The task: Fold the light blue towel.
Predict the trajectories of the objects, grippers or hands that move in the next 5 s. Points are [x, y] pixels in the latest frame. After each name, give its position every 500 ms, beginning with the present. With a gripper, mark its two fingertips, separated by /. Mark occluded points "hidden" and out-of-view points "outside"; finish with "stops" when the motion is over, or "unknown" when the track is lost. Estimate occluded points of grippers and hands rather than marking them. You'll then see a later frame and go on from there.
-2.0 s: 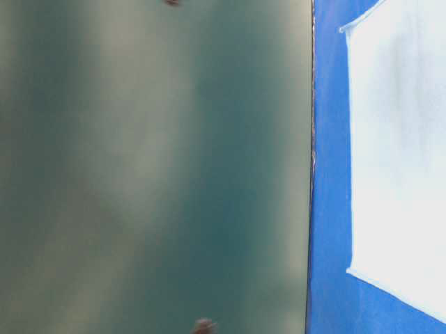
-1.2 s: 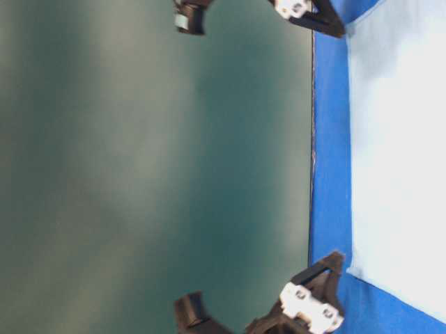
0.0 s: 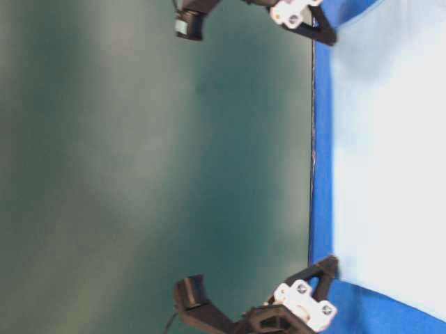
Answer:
light blue towel: [392, 153] [386, 152] [403, 153] [419, 158] [423, 161] [423, 161] [423, 161] [424, 160] [424, 157] [417, 156] [375, 164]
left gripper: [334, 257]/[337, 260] [324, 259]/[327, 263] [380, 284]/[384, 290] outside [445, 329]/[445, 333] [426, 313]/[445, 331] [398, 293]/[430, 313] [388, 280]/[416, 292] [417, 278]/[433, 285] [411, 280]/[416, 286] [338, 294]/[342, 300]
right gripper: [332, 43]/[335, 40] [324, 35]/[328, 31] outside outside outside outside outside outside outside outside [354, 7]/[359, 3]

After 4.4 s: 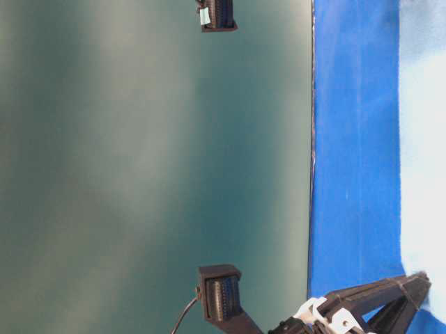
light blue towel: [423, 153] [398, 166] [293, 157] [314, 162] [314, 149] [344, 96] [352, 8] [397, 5] [398, 65] [398, 104] [399, 118]
left gripper: [424, 275]/[429, 282] [368, 296]/[372, 302] [234, 287]/[239, 293] [239, 266]/[246, 273] [240, 159]/[251, 165] [258, 71]/[269, 79] outside outside outside [440, 128]/[445, 143] [375, 177]/[400, 202]
right gripper: outside [354, 7]/[359, 3] outside [238, 23]/[243, 20] [227, 113]/[232, 109] [221, 113]/[226, 109] outside [248, 73]/[253, 69] [276, 121]/[281, 118] [295, 153]/[300, 149] [282, 142]/[287, 137]

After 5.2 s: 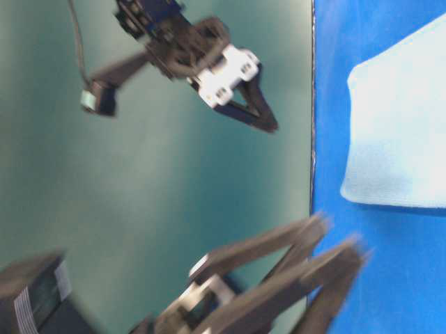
light blue towel: [400, 125] [400, 125] [400, 125] [400, 125] [400, 125] [399, 125] [397, 125] [394, 124] [388, 122] [376, 117] [366, 111]
left gripper: [324, 220]/[362, 248] [221, 311]/[234, 320] [215, 328]/[223, 331] [225, 331]/[233, 332] [283, 254]/[289, 256] [325, 196]/[330, 199] [330, 191]/[335, 195] [335, 187]/[339, 191] [328, 182]/[332, 185] [303, 176]/[308, 179] [290, 170]/[296, 175]
right gripper: [271, 131]/[276, 126] [217, 46]/[223, 42] outside outside outside [316, 71]/[320, 67] [327, 74]/[332, 70] [339, 78]/[344, 74] [335, 78]/[339, 74] [305, 72]/[309, 68] [284, 53]/[289, 49]

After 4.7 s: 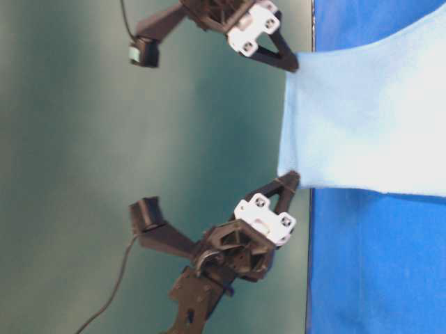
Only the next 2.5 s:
light blue towel: [371, 115] [362, 109] [397, 101] [412, 99] [414, 102] [416, 105]
left gripper: [293, 173]/[298, 177] [287, 168]/[294, 173] [382, 175]/[389, 180] [409, 183]/[421, 189] [387, 193]/[407, 201] [365, 202]/[393, 212]
right gripper: [293, 70]/[297, 66] [278, 41]/[283, 37] [354, 22]/[360, 16] [387, 16]/[397, 10] [388, 21]/[405, 13] [389, 26]/[414, 17]

